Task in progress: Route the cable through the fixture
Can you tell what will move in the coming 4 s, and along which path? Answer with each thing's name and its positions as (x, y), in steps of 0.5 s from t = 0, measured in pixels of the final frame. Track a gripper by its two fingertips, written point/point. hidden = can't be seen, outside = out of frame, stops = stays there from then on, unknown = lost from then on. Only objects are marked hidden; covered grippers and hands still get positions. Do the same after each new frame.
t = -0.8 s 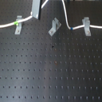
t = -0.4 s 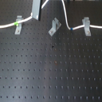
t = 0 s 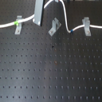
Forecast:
white cable: (52, 17) (52, 19) (52, 21) (51, 22) (51, 23) (51, 23) (51, 24) (51, 25) (52, 27)
robot gripper: (57, 2)/(57, 0) (56, 7)/(56, 5) (54, 12)/(54, 10) (50, 17)/(50, 15) (50, 19)/(50, 17) (49, 20)/(49, 18) (48, 20)/(48, 18) (49, 23)/(50, 20) (51, 27)/(51, 24)

